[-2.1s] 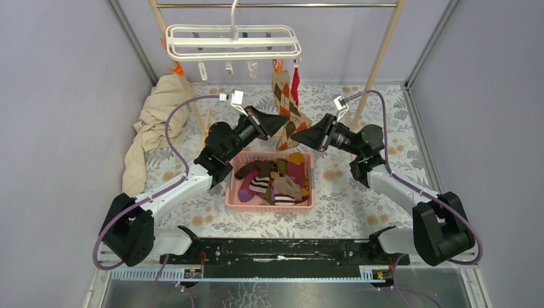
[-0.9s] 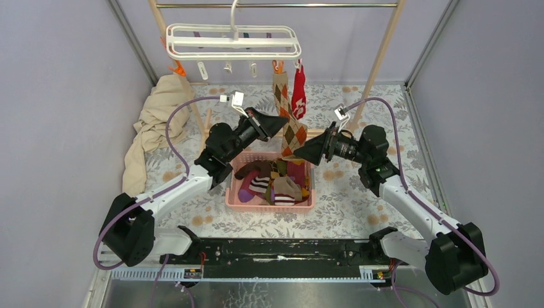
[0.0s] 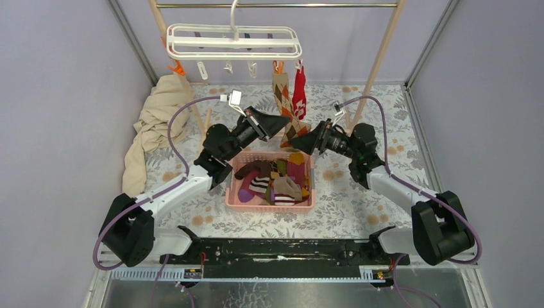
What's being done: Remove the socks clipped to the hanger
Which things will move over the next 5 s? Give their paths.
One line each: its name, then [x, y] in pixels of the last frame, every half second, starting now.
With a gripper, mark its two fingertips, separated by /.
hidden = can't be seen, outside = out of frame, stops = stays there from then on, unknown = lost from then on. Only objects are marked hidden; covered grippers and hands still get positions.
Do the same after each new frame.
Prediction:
brown argyle sock: [287, 114] [291, 115] [293, 114] [292, 112] [292, 114] [291, 114] [290, 113] [290, 113] [289, 113] [289, 114] [299, 149]
robot's left gripper: [290, 116]/[290, 116] [292, 119]/[293, 118] [281, 111]/[291, 110] [271, 85]/[283, 85] [272, 79]/[284, 80] [268, 72]/[280, 72] [266, 66]/[277, 66] [263, 63]/[274, 62] [263, 60]/[272, 59] stops

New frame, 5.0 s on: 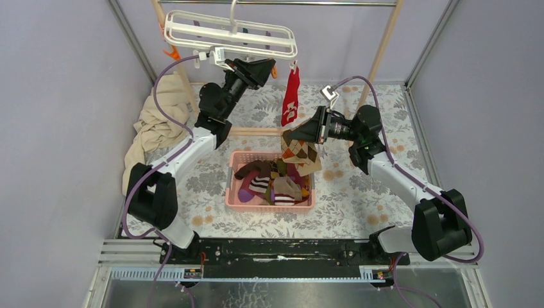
brown argyle sock: [300, 151] [297, 155] [286, 173] [273, 181] [267, 182] [260, 184] stops
red sock: [291, 97] [297, 90] [294, 78] [290, 76] [294, 81] [298, 86] [297, 83] [296, 80] [295, 78] [296, 75] [300, 71]
robot's left gripper: [263, 57]/[269, 57] [255, 75]/[267, 74] [247, 112]/[261, 113] [230, 141]/[245, 140] [228, 146]/[245, 144] [230, 146]/[248, 142] [234, 150]/[252, 145] [235, 151]/[253, 146] [237, 150]/[255, 146] [240, 151]/[257, 147] [242, 152]/[260, 148]
robot's right gripper: [288, 135]/[288, 135] [292, 143]/[292, 143] [273, 168]/[273, 168] [255, 184]/[255, 184] [245, 189]/[255, 180] [259, 170]/[269, 164] [265, 185]/[276, 179] [281, 138]/[303, 130] [294, 119]/[315, 116] [281, 104]/[302, 100] [300, 86]/[304, 86]

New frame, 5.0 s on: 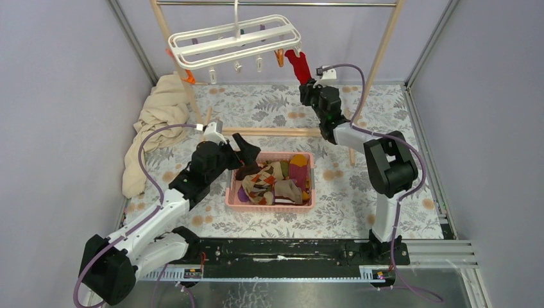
red sock: [300, 71] [305, 71] [301, 92] [301, 96] [300, 96] [298, 96] [293, 96] [287, 94] stops
robot's left gripper: [242, 152]/[260, 148] [252, 140]/[268, 139] [267, 124]/[280, 125] [277, 119]/[285, 123] [283, 122]/[287, 124] [288, 120]/[289, 120] [289, 121]/[289, 121] [277, 115]/[277, 115] [277, 118]/[277, 118] stops
robot's right gripper: [300, 86]/[304, 86] [300, 88]/[300, 88] [292, 108]/[292, 108] [287, 116]/[287, 116] [285, 113]/[285, 113] [283, 116]/[283, 116] [284, 119]/[288, 119] [292, 108]/[306, 103] [303, 76]/[317, 73] [298, 65]/[311, 62] [296, 56]/[307, 54]

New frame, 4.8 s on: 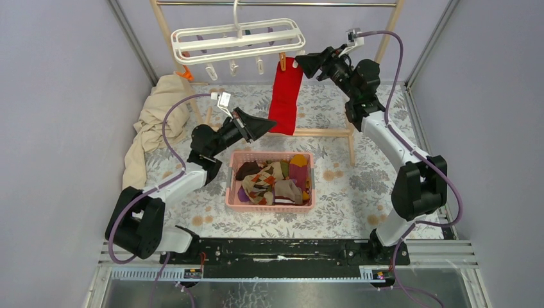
red sock: [286, 96] [286, 96] [283, 107] [275, 135] [271, 134] [255, 154] [254, 167] [266, 176] [270, 178] [268, 176] [268, 172]
robot's left gripper: [275, 119]/[275, 119] [275, 120]/[275, 120] [275, 120]/[275, 120] [275, 120]/[275, 120] [271, 125]/[271, 125] [256, 141]/[257, 141] [262, 154]/[262, 154] [286, 176]/[287, 176] [285, 166]/[298, 168] [268, 157]/[289, 162] [254, 159]/[275, 162]
robot's right gripper: [297, 57]/[308, 54] [297, 54]/[306, 52] [297, 52]/[303, 51] [299, 49]/[301, 49] [296, 62]/[307, 61] [309, 105]/[322, 104] [314, 133]/[327, 131] [313, 143]/[326, 141] [312, 147]/[324, 145] [298, 161]/[312, 157] [280, 177]/[296, 172]

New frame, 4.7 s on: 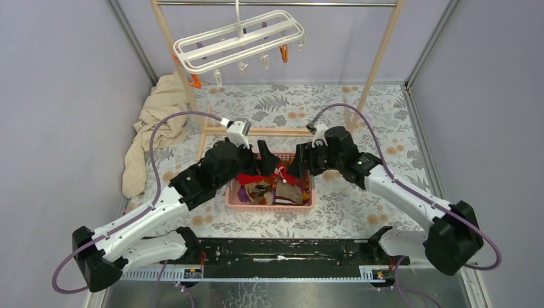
brown argyle sock: [262, 186] [262, 186] [263, 185] [267, 181] [269, 179] [274, 175] [278, 170] [279, 167] stops
red sock: [267, 175] [268, 170] [269, 165] [272, 158] [275, 155] [278, 152] [283, 147] [283, 143] stops
pink basket of socks: [270, 182] [270, 182] [271, 181] [274, 176] [276, 174] [280, 171] [285, 167] [288, 163] stops
robot's left gripper: [259, 156]/[280, 159] [252, 161]/[273, 164] [249, 161]/[271, 163] [247, 161]/[269, 163] [246, 163]/[268, 164] [246, 164]/[267, 165] [242, 161]/[263, 161] [234, 154]/[254, 151] [229, 150]/[250, 147] [231, 151]/[251, 148] [222, 155]/[244, 154]
robot's right gripper: [287, 171]/[302, 167] [276, 179]/[292, 174] [273, 174]/[292, 171] [280, 164]/[298, 163] [281, 163]/[299, 162] [284, 161]/[302, 160] [292, 157]/[310, 158] [287, 148]/[305, 148] [297, 142]/[318, 139] [314, 149]/[337, 146] [323, 139]/[346, 140]

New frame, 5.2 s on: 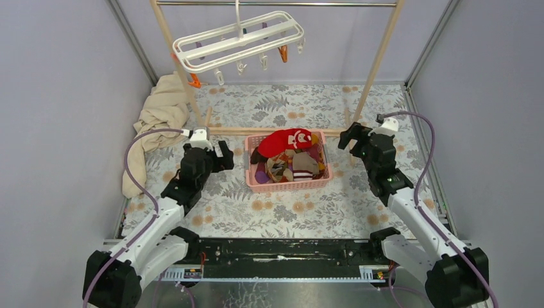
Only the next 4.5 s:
robot's left gripper: [211, 153]/[232, 152] [199, 143]/[219, 141] [195, 135]/[215, 133] [198, 140]/[218, 140] [200, 140]/[220, 141] [196, 146]/[216, 146] stops
robot's right gripper: [342, 133]/[365, 139] [363, 138]/[385, 148] [371, 147]/[393, 157] [369, 154]/[391, 163] [364, 151]/[387, 158] [360, 146]/[383, 152] stops

